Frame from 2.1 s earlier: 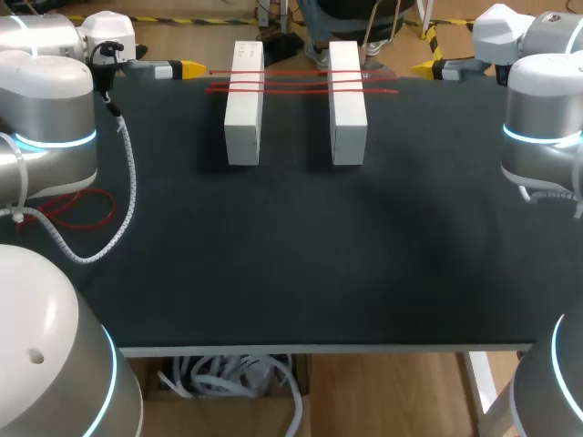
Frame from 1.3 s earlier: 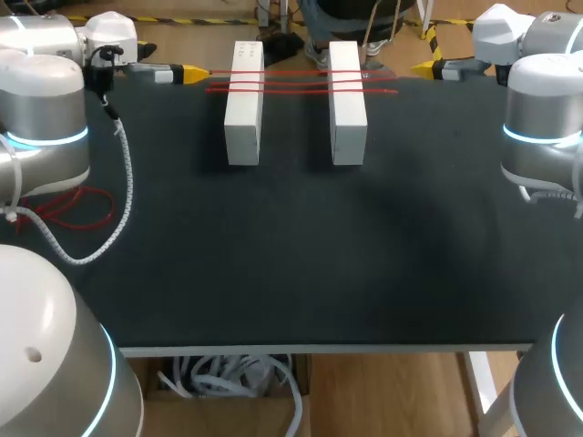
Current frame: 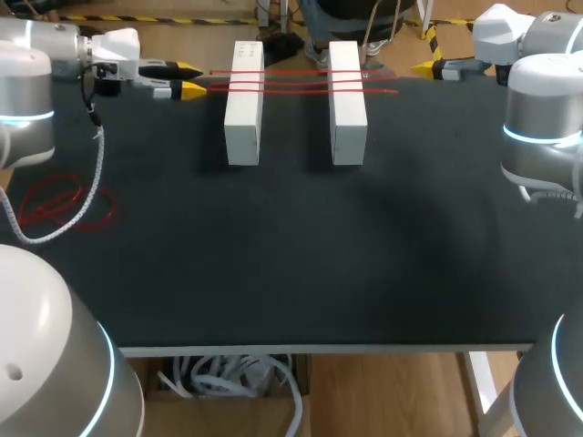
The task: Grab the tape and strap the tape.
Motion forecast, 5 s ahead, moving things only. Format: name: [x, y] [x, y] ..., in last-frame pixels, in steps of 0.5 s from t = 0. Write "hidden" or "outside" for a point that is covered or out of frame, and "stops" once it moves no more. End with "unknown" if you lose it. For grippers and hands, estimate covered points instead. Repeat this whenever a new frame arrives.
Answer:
red zip tie: [302, 92] [302, 92] [302, 92] [302, 92] [302, 92] [302, 92] [301, 90] [300, 88] [300, 90] [303, 86] [303, 67]
robot's left gripper: [197, 80] [199, 83] [199, 84] [200, 85] [201, 87] [203, 88] [203, 89] [203, 89] [202, 84] [209, 71] [208, 50]

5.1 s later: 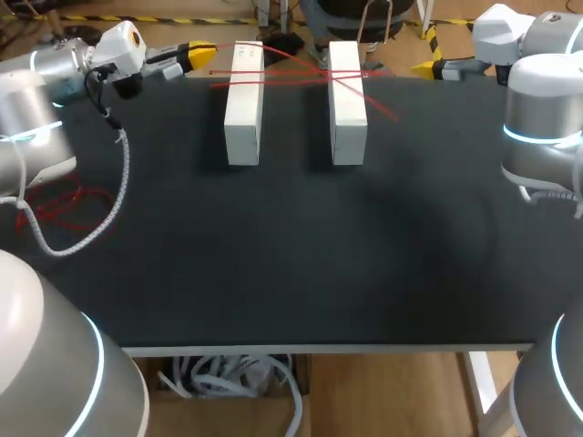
red zip tie: [303, 63] [305, 28] [302, 18] [305, 29] stops
robot's left gripper: [209, 48] [201, 27] [195, 16] stops
robot's right gripper: [442, 47] [442, 47] [442, 47] [442, 47] [442, 47] [442, 47] [449, 47] [460, 58] [461, 77] [443, 97] [426, 95]

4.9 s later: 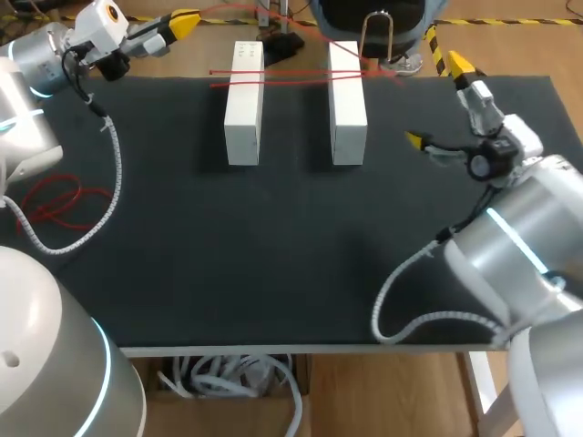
robot's right gripper: [430, 96] [413, 94] [409, 88] [402, 80] [394, 70] [387, 62] [383, 59] stops

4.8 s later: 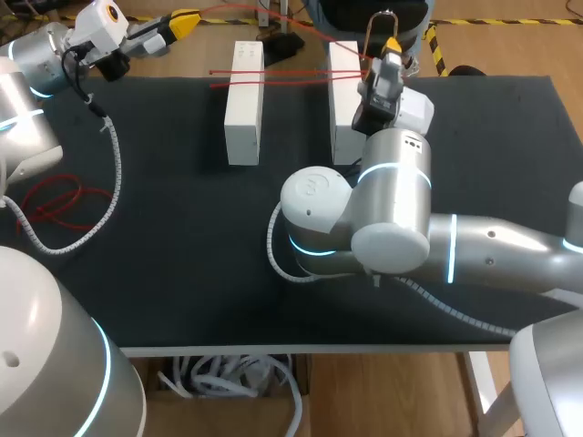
red zip tie: [306, 26] [307, 25] [307, 25] [307, 25] [307, 24] [307, 23] [307, 22] [307, 15] [308, 9] [307, 5] [307, 2]
robot's left gripper: [192, 16] [192, 16] [192, 16] [192, 16] [192, 16] [192, 16] [192, 16] [193, 17] [197, 9] [198, 4] [203, 2]
robot's right gripper: [385, 57] [385, 57] [383, 55] [385, 53] [386, 53] [381, 46] [383, 40] stops

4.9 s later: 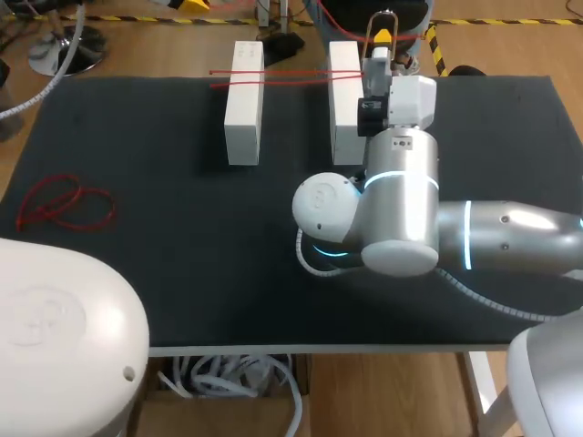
red zip tie: [307, 2] [307, 4] [307, 6] [307, 8] [307, 6] [307, 5] [307, 28] [302, 46] [293, 53] [287, 57] [284, 58]
robot's right gripper: [385, 39] [384, 39] [384, 39] [384, 39] [384, 39] [384, 39] [393, 19] [379, 3] outside outside outside

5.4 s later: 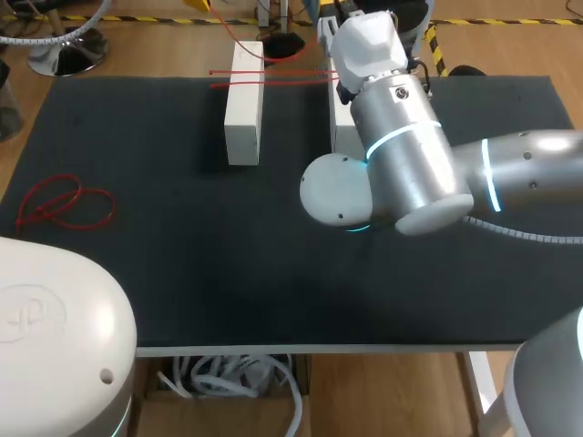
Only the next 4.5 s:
red zip tie: [281, 59] [281, 59] [280, 60] [276, 62] [272, 57] [266, 48] [260, 39] [256, 33] stops

